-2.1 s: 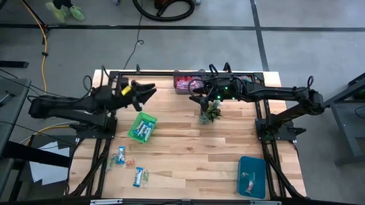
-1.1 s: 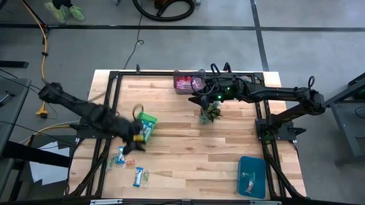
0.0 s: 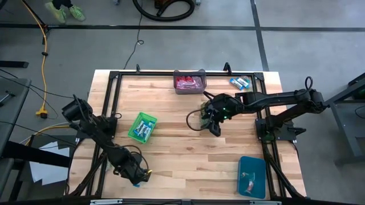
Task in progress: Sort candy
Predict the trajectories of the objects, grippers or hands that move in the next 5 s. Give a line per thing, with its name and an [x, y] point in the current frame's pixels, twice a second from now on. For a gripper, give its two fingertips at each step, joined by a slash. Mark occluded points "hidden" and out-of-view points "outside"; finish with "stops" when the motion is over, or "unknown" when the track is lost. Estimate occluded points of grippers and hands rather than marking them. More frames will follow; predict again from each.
blue and white candy bar: [138, 177] hidden [161, 132] [153, 125] [139, 122] hidden hidden hidden [140, 128] stops
robot's left gripper: [132, 177]/[138, 179] [132, 172]/[133, 172] [153, 154]/[153, 154] [160, 123]/[160, 123] [140, 124]/[140, 124] [139, 128]/[139, 128] [138, 129]/[138, 129] [137, 128]/[140, 129] [148, 113]/[151, 113] [168, 95]/[168, 100] [179, 107]/[179, 113]
robot's right gripper: [202, 127]/[203, 119] [202, 126]/[203, 118] [201, 125]/[202, 117] [193, 118]/[196, 111] [193, 111]/[197, 105] [195, 112]/[199, 105] [196, 113]/[200, 106] [197, 113]/[201, 106] [197, 113]/[200, 106] [190, 106]/[192, 98] [190, 106]/[192, 98]

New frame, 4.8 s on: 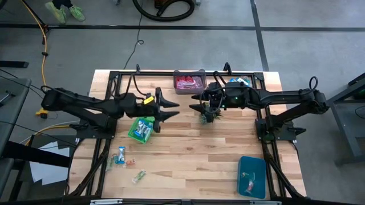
blue and white candy bar: [236, 84] [236, 84] hidden hidden hidden hidden hidden hidden hidden [228, 76] [216, 87]
robot's left gripper: [179, 105]/[179, 111] [178, 106]/[178, 112] [171, 104]/[171, 110] [165, 102]/[165, 107] [165, 102]/[165, 107] [165, 101]/[165, 105] [165, 101]/[165, 105] [165, 101]/[165, 105] [165, 102]/[165, 107] [165, 100]/[165, 105] [165, 97]/[166, 102]
robot's right gripper: [190, 106]/[192, 98] [192, 105]/[194, 98] [224, 82]/[232, 80] [228, 88]/[235, 87] [228, 96]/[236, 94] [235, 88]/[243, 89] [235, 88]/[243, 89] [236, 88]/[241, 89] [237, 90]/[237, 90] [234, 82]/[234, 82] [217, 91]/[217, 91]

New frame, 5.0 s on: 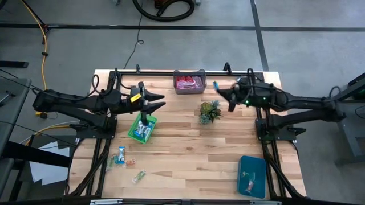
blue and white candy bar: [216, 87] [204, 96] [191, 105] [179, 114] [168, 106] [146, 122] hidden hidden hidden hidden [140, 126]
robot's left gripper: [165, 97]/[166, 102] [174, 101]/[175, 108] [179, 106]/[179, 117] [179, 113]/[179, 117] [168, 106]/[168, 106] [147, 116]/[147, 117] [145, 128]/[145, 128] [143, 127]/[146, 128] [152, 113]/[155, 116] [164, 97]/[165, 105] [171, 101]/[172, 109]
robot's right gripper: [217, 91]/[217, 91] [192, 107]/[192, 107] [181, 111]/[181, 111] [182, 112]/[182, 112] [191, 103]/[192, 98] [205, 98]/[210, 92] [206, 99]/[210, 93] [206, 99]/[211, 94] [206, 99]/[211, 93] [197, 108]/[198, 101] [196, 111]/[196, 103]

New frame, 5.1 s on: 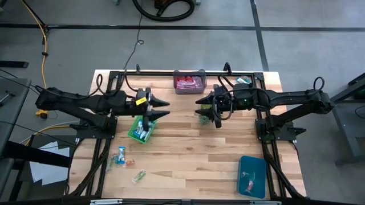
blue and white candy bar: [121, 155] [121, 155] hidden hidden hidden [152, 118] [169, 112] [173, 109] [170, 114] [162, 114] [146, 122]
robot's left gripper: [170, 104]/[170, 111] [135, 143]/[139, 146] [116, 151]/[123, 152] [118, 151]/[125, 152] [122, 151]/[123, 152] [148, 128]/[148, 128] [173, 110]/[173, 110] [175, 108]/[175, 108] [172, 113]/[172, 113] [163, 114]/[163, 114] [148, 128]/[148, 128]

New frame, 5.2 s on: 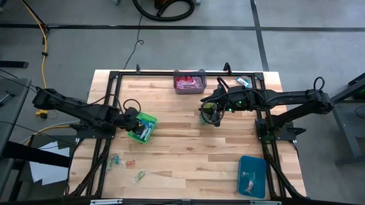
robot's left gripper: [142, 128]/[142, 128] [143, 129]/[143, 129] [141, 127]/[145, 130] [161, 95]/[163, 100] [169, 96]/[170, 104] [166, 96]/[166, 104] [159, 84]/[161, 91] [154, 72]/[157, 77] [149, 72]/[153, 76] stops
robot's right gripper: [199, 109]/[201, 101] [200, 108]/[202, 100] [200, 108]/[202, 100] [199, 108]/[202, 101] [197, 107]/[199, 100] [194, 98]/[197, 91] [214, 72]/[221, 70] [231, 80]/[237, 78] [237, 81]/[244, 79] [238, 83]/[243, 82] [240, 82]/[240, 82]

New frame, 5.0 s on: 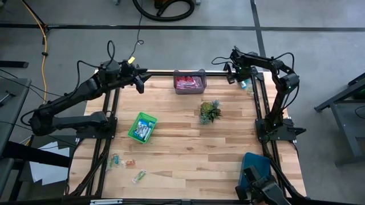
blue and white candy bar: [243, 83] hidden hidden hidden hidden hidden hidden hidden hidden hidden [202, 113]
robot's left gripper: [148, 70]/[151, 74] [143, 67]/[147, 72] [144, 70]/[147, 76] [144, 71]/[147, 76] [144, 71]/[147, 76] [144, 71]/[147, 76] [144, 71]/[147, 76] [144, 70]/[147, 76] [143, 69]/[146, 74] [151, 75]/[152, 80] [173, 103]/[172, 110]
robot's right gripper: [240, 82]/[240, 82] [235, 66]/[235, 66] [237, 86]/[240, 86] [238, 88]/[245, 88] [239, 87]/[246, 87] [239, 86]/[246, 86] [238, 87]/[244, 88] [241, 91]/[242, 91] [235, 78]/[235, 78] [209, 84]/[209, 84] [202, 108]/[202, 108]

